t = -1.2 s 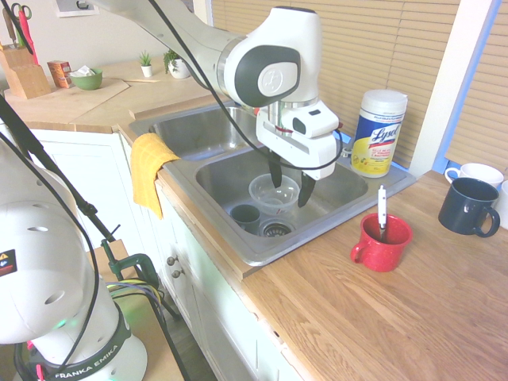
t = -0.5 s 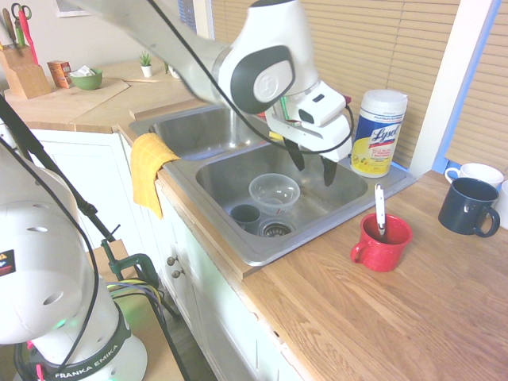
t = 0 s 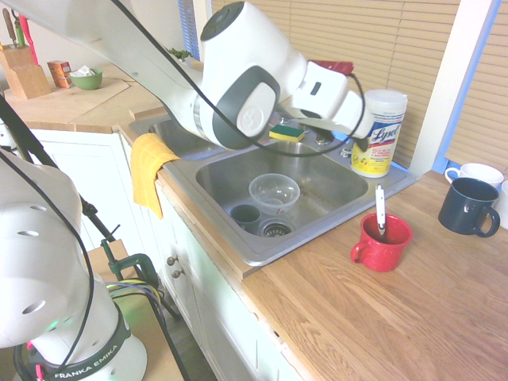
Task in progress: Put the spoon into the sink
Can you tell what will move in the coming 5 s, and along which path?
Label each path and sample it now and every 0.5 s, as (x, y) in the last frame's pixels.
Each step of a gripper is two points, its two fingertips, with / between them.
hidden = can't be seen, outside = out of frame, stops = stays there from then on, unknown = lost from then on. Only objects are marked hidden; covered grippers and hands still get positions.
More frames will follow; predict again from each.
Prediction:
white-handled spoon: (382, 222) (382, 222) (382, 222) (382, 222) (382, 222) (381, 222) (375, 224) (382, 208) (383, 184) (328, 152) (284, 194)
gripper: (362, 149)/(330, 140) (385, 169)/(353, 155) (400, 181)/(365, 164) (415, 207)/(377, 192) (411, 204)/(372, 193) (398, 204)/(375, 199) (387, 201)/(377, 199) (386, 194)/(384, 193) (407, 148)/(405, 148) (321, 119)/(320, 119) (291, 173)/(290, 173)

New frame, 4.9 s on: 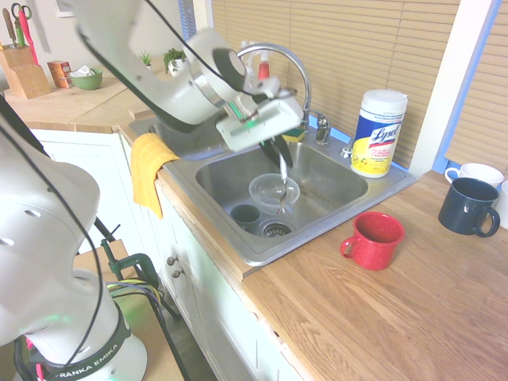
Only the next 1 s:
white-handled spoon: (284, 187) (285, 223) (290, 238)
gripper: (291, 165)/(290, 165) (289, 209)/(288, 209) (292, 214)/(291, 214)

